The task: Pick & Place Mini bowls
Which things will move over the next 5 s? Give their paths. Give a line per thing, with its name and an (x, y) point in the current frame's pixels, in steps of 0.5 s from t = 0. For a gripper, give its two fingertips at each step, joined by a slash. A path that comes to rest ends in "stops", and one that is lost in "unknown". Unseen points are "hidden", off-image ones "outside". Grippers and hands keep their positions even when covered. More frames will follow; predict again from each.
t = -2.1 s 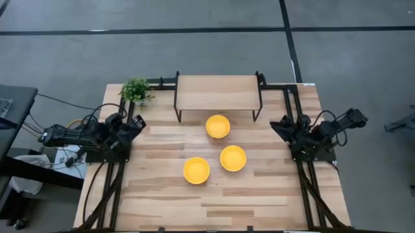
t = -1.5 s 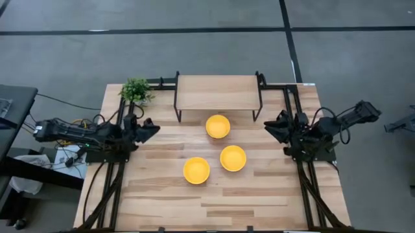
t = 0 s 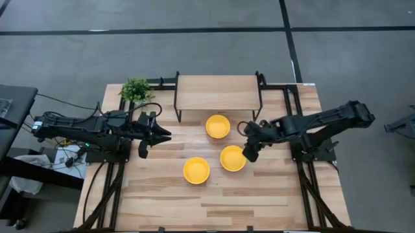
robot's right gripper: (244, 146)/(247, 142) (239, 149)/(241, 145) (238, 150)/(241, 146) (238, 150)/(241, 146) (239, 151)/(241, 147) (239, 153)/(241, 149) (239, 152)/(241, 148) (239, 151)/(241, 149) (240, 150)/(242, 148) stops

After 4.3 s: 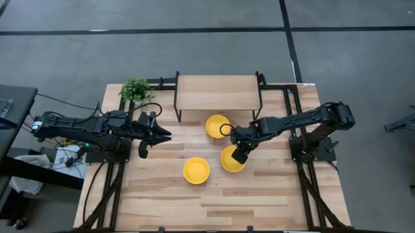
yellow mini bowl: (233, 159) (233, 160) (233, 152) (234, 125) (240, 98) (241, 92) stops
robot's left gripper: (172, 135)/(171, 139) (173, 138)/(172, 141) (173, 136)/(172, 140) (173, 118)/(174, 122) (183, 113)/(184, 117) (184, 114)/(186, 117) (185, 116)/(186, 119) (185, 119)/(186, 123) (184, 139)/(184, 143) (188, 151)/(188, 156) (191, 157)/(192, 160)
robot's right gripper: (241, 149)/(241, 149) (241, 149)/(241, 149) (241, 140)/(241, 140) (239, 113)/(239, 113) (252, 87)/(252, 87) (252, 86)/(252, 86) (251, 86)/(252, 86) (253, 80)/(255, 79) (254, 89)/(256, 87) (247, 119)/(249, 116) (241, 142)/(242, 138)

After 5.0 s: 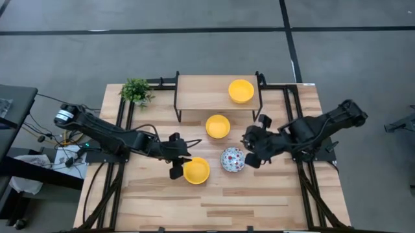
yellow mini bowl: (196, 170) (196, 170) (196, 170) (196, 170) (196, 170) (196, 170) (196, 170) (196, 170) (196, 172) (196, 173) (196, 160)
robot's left gripper: (191, 157)/(192, 160) (191, 159)/(191, 163) (189, 156)/(190, 160) (189, 158)/(190, 162) (189, 160)/(191, 163) (189, 159)/(191, 162) (190, 159)/(191, 162) (190, 159)/(191, 162) (190, 161)/(191, 161) (192, 161)/(192, 161) (190, 149)/(190, 149)
robot's right gripper: (241, 142)/(242, 138) (237, 151)/(238, 147) (229, 156)/(231, 153) (229, 158)/(231, 154) (230, 159)/(232, 156) (229, 160)/(231, 157) stops

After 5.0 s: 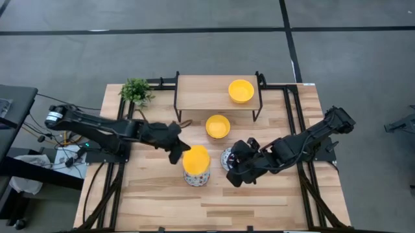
yellow mini bowl: (196, 160) (189, 159) (191, 181) (191, 184) (192, 187) (193, 190) (194, 189) (194, 188) (204, 167) (221, 134) (238, 101)
robot's left gripper: (190, 149)/(190, 149) (187, 147)/(187, 147) (193, 166)/(193, 166) (194, 168)/(194, 168) (196, 173)/(196, 173) (197, 176)/(197, 176) (198, 176)/(198, 176) (199, 174)/(197, 177) (186, 148)/(183, 157) (165, 126)/(163, 134) (167, 111)/(168, 120)
robot's right gripper: (227, 162)/(229, 159) (219, 172)/(218, 168) (214, 172)/(213, 167) (211, 179)/(208, 175) (212, 186)/(209, 183) (208, 193)/(205, 190) (207, 193)/(207, 193) (208, 194)/(208, 194) (211, 191)/(211, 191) (220, 144)/(220, 144) (238, 103)/(238, 103)

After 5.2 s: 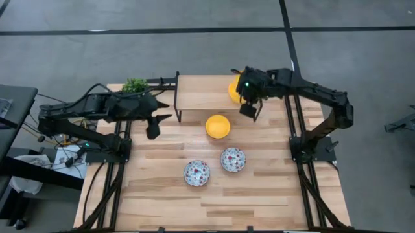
robot's left gripper: (171, 106)/(173, 114) (176, 103)/(178, 110) (177, 104)/(179, 111) (177, 104)/(179, 111) (178, 107)/(180, 115) (181, 113)/(183, 120) (182, 113)/(183, 120) (182, 113)/(184, 120) (189, 129)/(188, 136) (201, 141)/(198, 147) (211, 138)/(208, 145)
robot's right gripper: (244, 96)/(244, 96) (242, 97)/(242, 97) (243, 98)/(243, 98) (241, 98)/(242, 96) (238, 92)/(239, 89) (252, 71)/(253, 70) (257, 75)/(257, 75) (256, 75)/(256, 75) (245, 92)/(245, 92) (249, 136)/(249, 136) (251, 152)/(251, 152)

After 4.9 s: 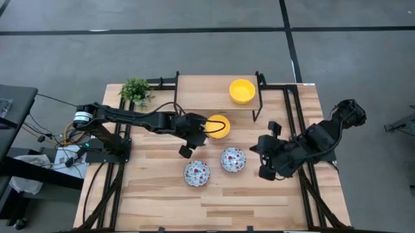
robot's left gripper: (209, 139)/(205, 145) (212, 135)/(209, 141) (212, 131)/(209, 137) (211, 133)/(208, 139) (211, 133)/(208, 139) (210, 134)/(208, 138) (209, 135)/(209, 135) (210, 131)/(210, 131) (211, 133)/(210, 136) stops
robot's right gripper: (250, 149)/(250, 149) (253, 156)/(253, 156) (253, 157)/(253, 157) stops

